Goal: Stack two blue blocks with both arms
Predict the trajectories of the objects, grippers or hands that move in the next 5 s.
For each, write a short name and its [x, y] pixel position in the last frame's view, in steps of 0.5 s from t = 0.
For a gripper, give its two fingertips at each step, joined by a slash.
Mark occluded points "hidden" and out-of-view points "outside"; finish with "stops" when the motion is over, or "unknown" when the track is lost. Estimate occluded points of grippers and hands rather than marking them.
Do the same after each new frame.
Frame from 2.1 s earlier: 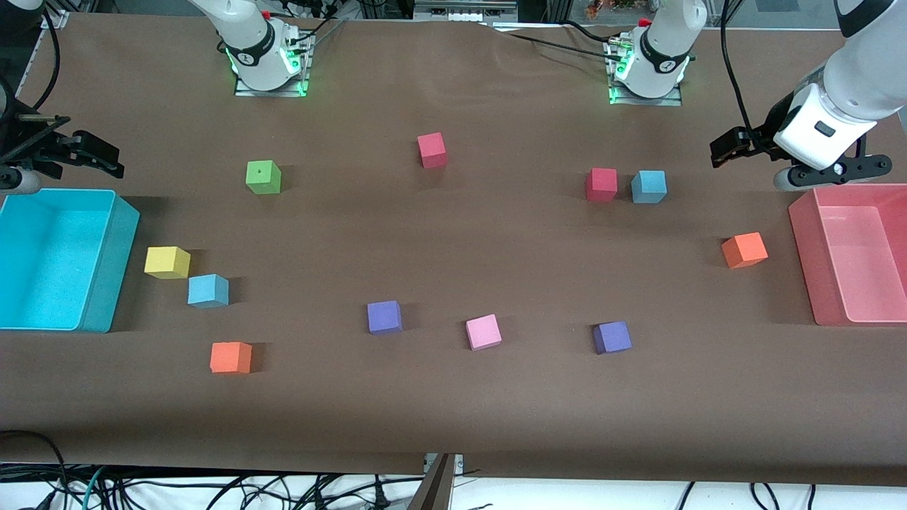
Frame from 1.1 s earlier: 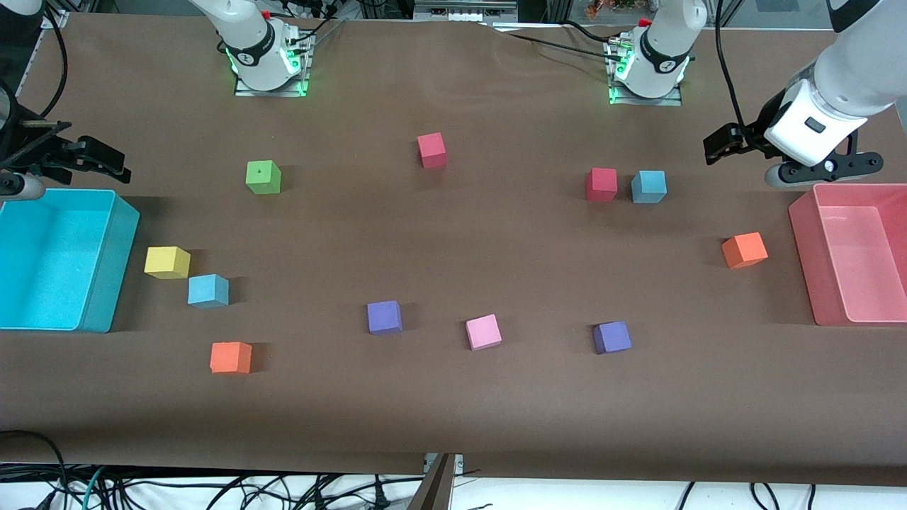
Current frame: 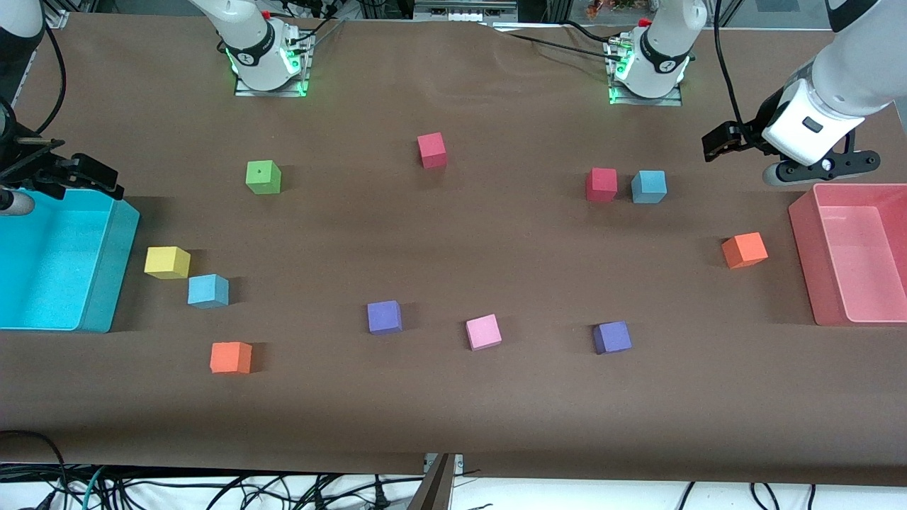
light blue block: [208, 290] [208, 290] [208, 290] [208, 290] [208, 291] [204, 290] [188, 273] [302, 249] [409, 246] [453, 249] [453, 248]
robot's right gripper: [66, 194]/[119, 195] [89, 241]/[139, 242] [144, 287]/[188, 285] [170, 288]/[210, 286] [186, 290]/[223, 288] [190, 295]/[215, 293] [172, 269]/[200, 266] [278, 239]/[306, 237] [401, 234]/[427, 234] [438, 246]/[461, 247] [442, 248]/[465, 247]

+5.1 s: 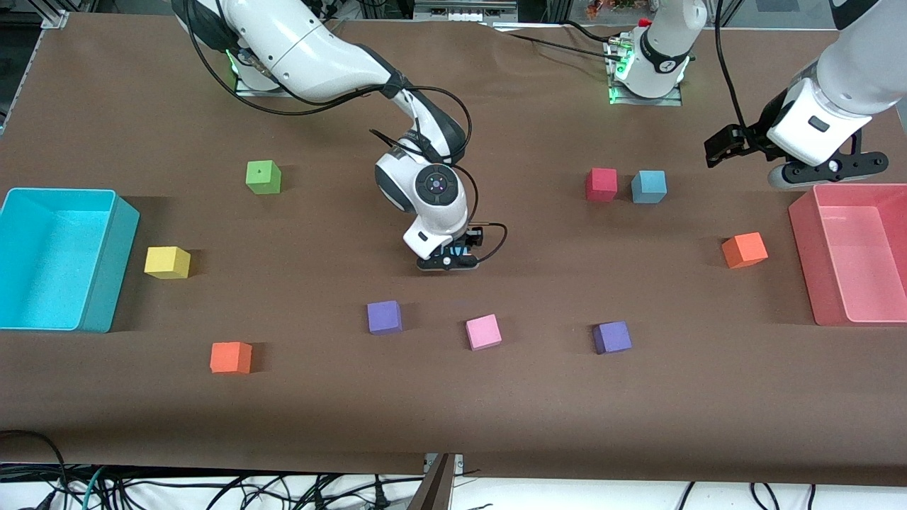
light blue block: [649, 186] [649, 186] [649, 186] [649, 186] [649, 186] [649, 186] [649, 187] [641, 191] [601, 204] [568, 215] hidden
robot's left gripper: [710, 162]/[764, 155] [705, 176]/[756, 169] [691, 187]/[741, 180] [684, 193]/[729, 190] [655, 189]/[694, 187] [644, 187]/[680, 185] [639, 188]/[674, 187] [641, 191]/[663, 190] [644, 202]/[669, 203] [536, 215]/[562, 215] [455, 224]/[479, 220]
robot's right gripper: [439, 249]/[467, 248] [436, 252]/[473, 252] [411, 235]/[453, 229] [403, 217]/[441, 198] [401, 239]/[431, 213] [409, 241]/[434, 213] [416, 245]/[437, 216] [430, 251]/[448, 220] stops

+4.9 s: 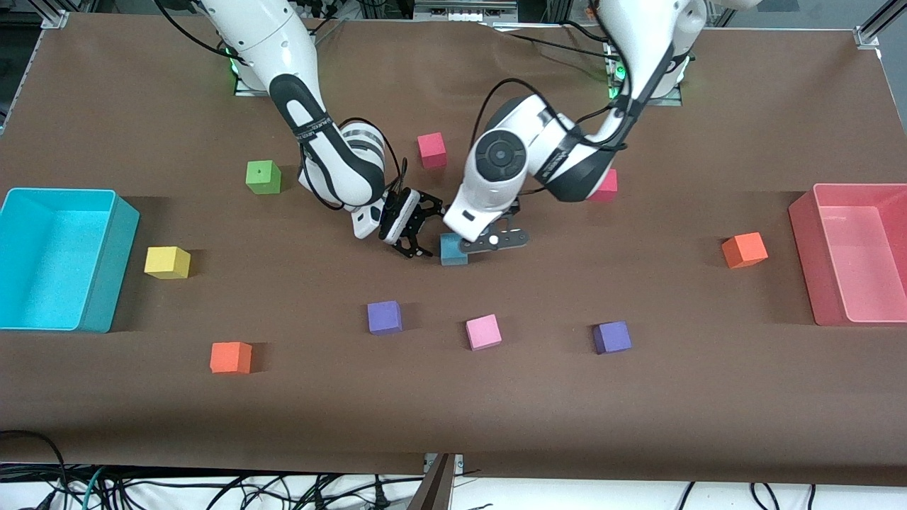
robot's left gripper: [465, 222]/[489, 218] [441, 233]/[464, 228] [441, 236]/[463, 231] [445, 241]/[467, 235] [445, 245]/[467, 239] [435, 245]/[471, 236] [455, 249]/[495, 238] [580, 220]/[626, 213] [673, 165]/[726, 163] [719, 157]/[772, 157] [717, 156]/[771, 157]
robot's right gripper: [432, 253]/[450, 221] [432, 254]/[450, 222] [432, 254]/[450, 222] [432, 254]/[450, 222] [432, 254]/[450, 223] [432, 254]/[450, 223] [433, 255]/[450, 223] [424, 245]/[439, 213] [402, 235]/[415, 199] [360, 230]/[369, 195] [289, 239]/[313, 214]

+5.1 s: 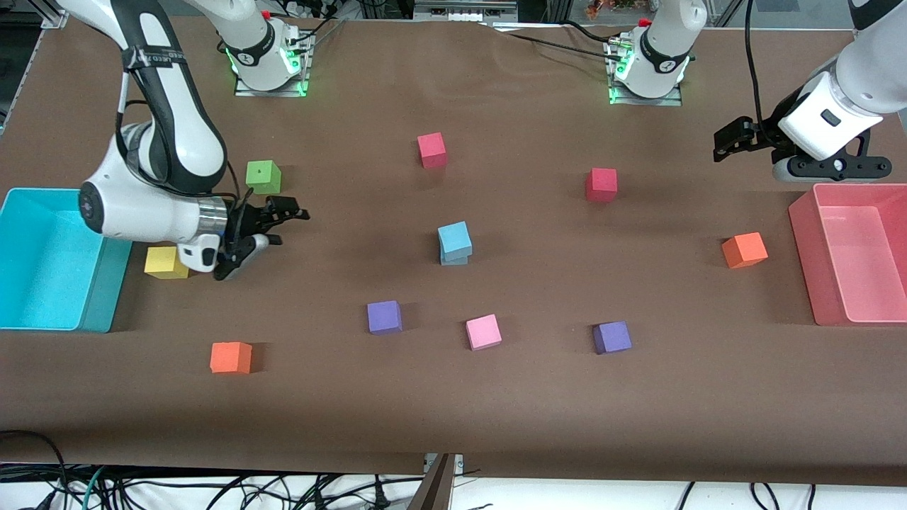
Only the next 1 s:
robot's right gripper: [282, 240]/[307, 216] [177, 233]/[221, 221] [79, 170]/[135, 171]

